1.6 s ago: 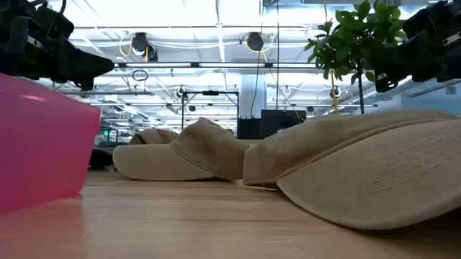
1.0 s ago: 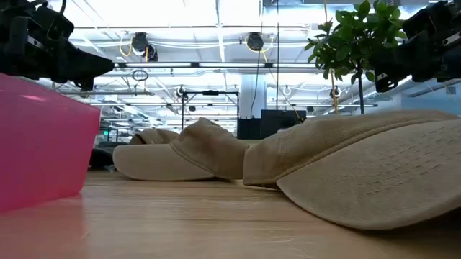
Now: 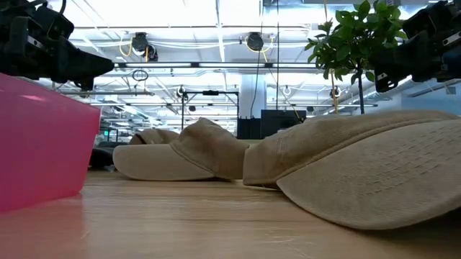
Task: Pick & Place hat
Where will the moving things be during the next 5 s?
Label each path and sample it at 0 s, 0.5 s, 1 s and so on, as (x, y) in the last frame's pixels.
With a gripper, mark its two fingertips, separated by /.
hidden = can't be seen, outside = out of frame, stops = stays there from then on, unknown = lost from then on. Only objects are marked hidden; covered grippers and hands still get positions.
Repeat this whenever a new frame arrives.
right gripper: (369, 59)/(369, 63) (361, 56)/(361, 59) (351, 56)/(351, 60) (335, 65)/(336, 68) (322, 50)/(323, 54) (304, 40)/(307, 43) (348, 71)/(353, 73) (362, 112)/(382, 113) (348, 122)/(372, 122) (334, 115)/(349, 116) (320, 108)/(326, 110)

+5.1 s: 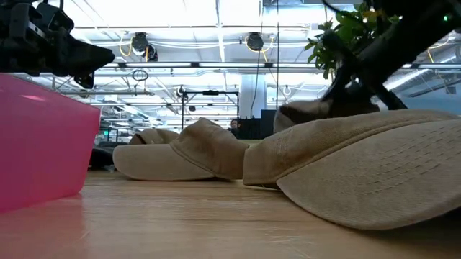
tan baseball cap: (324, 133) (306, 93) (285, 73) (271, 81) (280, 81) (296, 73) (301, 64) (292, 56) (291, 44) (291, 40) (283, 47)
left gripper: (114, 55)/(114, 58) (114, 55)/(114, 59) (115, 56)/(115, 60) (126, 51)/(125, 55) (159, 36)/(157, 42) (207, 21)/(201, 33) (240, 8)/(234, 25) (259, 3)/(255, 21) (281, 6)/(275, 24) (287, 5)/(279, 23) (284, 6)/(279, 19)
right gripper: (317, 106)/(321, 109) (295, 65)/(299, 67) (273, 43)/(276, 45) (260, 49)/(264, 51) (269, 45)/(273, 47) (285, 33)/(289, 34) (291, 20)/(295, 22) (284, 9)/(288, 10) (282, 1)/(285, 2) (281, 0)/(285, 0) (276, 3)/(279, 3)

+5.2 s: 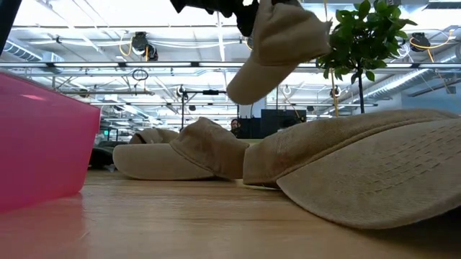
tan baseball cap: (279, 49) (269, 50) (272, 57) (261, 62) (249, 68) (253, 80) (266, 96) (273, 113) (270, 129) (272, 142) (272, 142)
left gripper: (282, 9)/(278, 19) (274, 19)/(272, 23) (274, 23)/(272, 27) (259, 33)/(258, 36) (244, 42)/(243, 45) (245, 56)/(243, 59) (256, 73)/(254, 76) (263, 90)/(261, 92) (265, 102)/(261, 105) (269, 92)/(256, 103) (249, 54)/(233, 60)
right gripper: (273, 4)/(277, 6) (273, 12)/(277, 14) (277, 21)/(287, 22) (290, 20)/(299, 24) (304, 20)/(310, 25) (318, 33)/(323, 38) (332, 55)/(337, 58) (343, 67)/(347, 70) (347, 65)/(351, 68) (346, 65)/(350, 68) (342, 64)/(346, 66)

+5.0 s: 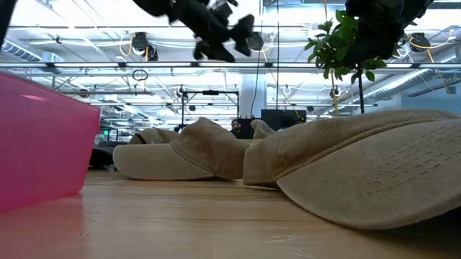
dark grey baseball cap: (114, 155) (114, 155) (114, 155) (114, 155) (114, 155) (114, 155) (117, 142) (121, 128) (123, 115) (121, 107) (119, 99)
tan baseball cap: (167, 150) (167, 150) (167, 150) (167, 150) (167, 150) (167, 150) (171, 143) (174, 137) (178, 130) (182, 127) (185, 124)
left gripper: (249, 54)/(233, 60) (192, 55)/(189, 56) (161, 62)/(158, 63) (130, 68)/(128, 70) (126, 99)/(112, 98) (122, 129)/(97, 127) (121, 119)/(104, 118) (120, 109)/(111, 109) (120, 99)/(117, 100) (119, 89)/(116, 90) (119, 80)/(116, 81)
right gripper: (342, 64)/(346, 66) (328, 58)/(331, 61) (321, 60)/(324, 63) (314, 62)/(317, 65) stops

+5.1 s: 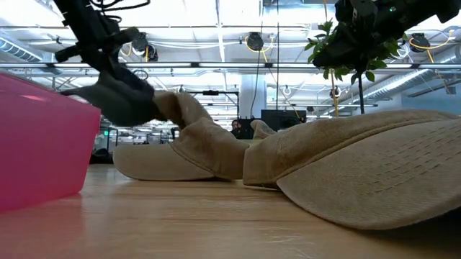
dark grey baseball cap: (119, 98) (128, 87) (144, 46) (113, 17) (66, 22) (25, 59) (0, 83) (0, 88) stops
tan baseball cap: (186, 124) (181, 153) stops
left gripper: (119, 78)/(116, 79) (120, 64)/(117, 65) (132, 24)/(129, 26) (119, 0)/(115, 0) outside outside outside outside outside (99, 57)/(95, 58) (111, 60)/(99, 62)
right gripper: (313, 62)/(316, 65) (310, 56)/(313, 59) (311, 57)/(313, 60) (304, 44)/(306, 47) (291, 21)/(293, 24) (283, 8)/(284, 9) (278, 0)/(279, 0) (278, 0)/(279, 0) (278, 10)/(279, 11) (278, 35)/(280, 38) (270, 37)/(273, 45)

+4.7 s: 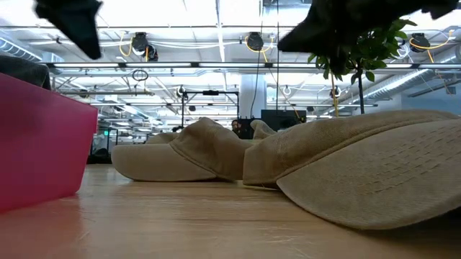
tan baseball cap: (192, 154) (192, 154) (192, 154) (192, 154) (192, 154) (192, 155) (194, 157) (222, 134) (247, 95) (258, 96) (266, 108)
left gripper: (99, 57)/(95, 58) (119, 63)/(102, 64) (140, 69)/(109, 69) (119, 59)/(90, 67) (104, 74)/(87, 74) (97, 79)/(93, 81) (97, 80)/(93, 81) (97, 80)/(93, 81) (105, 71)/(87, 74) (116, 73)/(99, 77) (126, 79)/(115, 82)
right gripper: (278, 45)/(280, 49) (265, 32)/(268, 43) (252, 20)/(257, 36) (219, 18)/(232, 32) (206, 62)/(224, 77) (211, 115)/(231, 121) (216, 147)/(230, 149) (243, 102)/(247, 104) (256, 56)/(260, 58) (264, 62)/(268, 63) (272, 79)/(276, 81)

